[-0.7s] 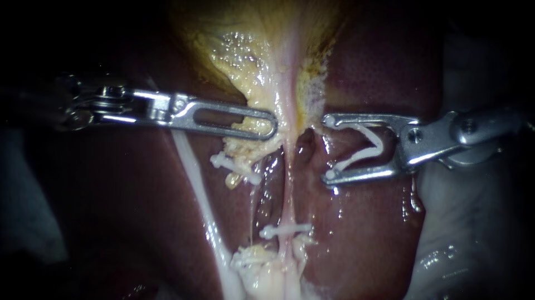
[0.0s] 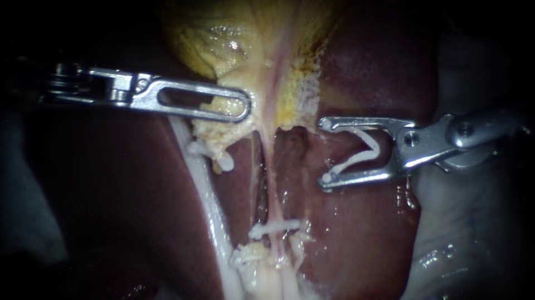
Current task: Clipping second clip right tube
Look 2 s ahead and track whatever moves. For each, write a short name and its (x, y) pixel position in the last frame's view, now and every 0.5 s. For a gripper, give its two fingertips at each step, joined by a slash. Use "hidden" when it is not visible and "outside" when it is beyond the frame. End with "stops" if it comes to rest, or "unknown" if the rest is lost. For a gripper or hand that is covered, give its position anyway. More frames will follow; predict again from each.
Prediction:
white surgical clip: (354, 152) (324, 180) (301, 200) (287, 205) (274, 210)
right gripper: (319, 123)/(321, 182) (295, 157)/(292, 207) (275, 182)/(270, 222) (261, 194)/(257, 221) (247, 205)/(244, 220)

